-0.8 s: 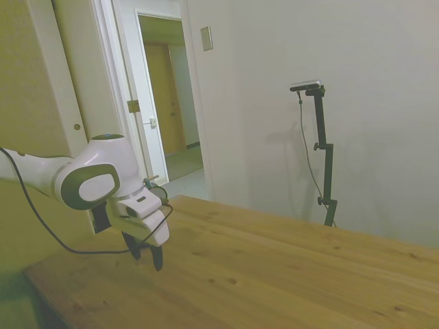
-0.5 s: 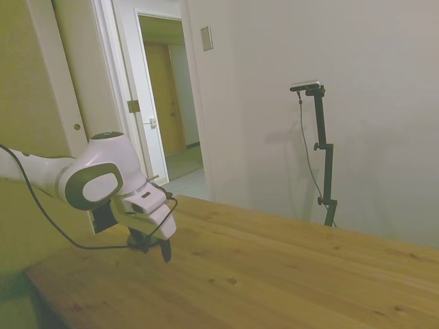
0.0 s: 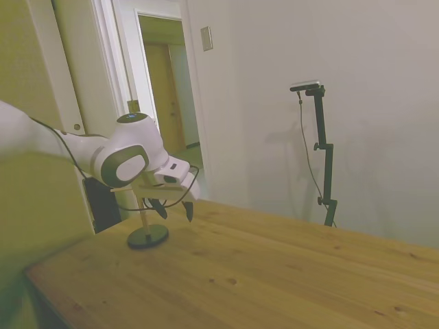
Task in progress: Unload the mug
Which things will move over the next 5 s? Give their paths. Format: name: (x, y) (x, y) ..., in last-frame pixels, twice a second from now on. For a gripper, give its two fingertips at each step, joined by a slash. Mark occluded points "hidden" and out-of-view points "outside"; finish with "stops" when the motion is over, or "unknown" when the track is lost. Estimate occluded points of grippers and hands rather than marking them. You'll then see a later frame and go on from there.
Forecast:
gripper: (190, 220)/(167, 217) (195, 207)/(172, 206) (192, 202)/(169, 203) (182, 202)/(160, 203) (179, 199)/(158, 202) (180, 198)/(160, 202) (174, 195)/(158, 199) (168, 197)/(161, 198) (164, 197)/(163, 197) stops

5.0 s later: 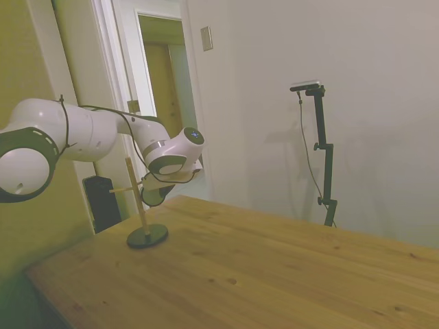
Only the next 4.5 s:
blue-green mug: (152, 192) (157, 190) (162, 188) (173, 185) (190, 185) (202, 195) (210, 210) (217, 225) (217, 233) (216, 239)
gripper: (163, 195)/(162, 195) (168, 190)/(168, 190) (173, 188)/(173, 188) (183, 181)/(183, 181) (201, 185)/(201, 185) (216, 202)/(216, 202) (222, 216)/(222, 216) (229, 226)/(229, 226) (227, 240)/(227, 240) (226, 243)/(226, 243)

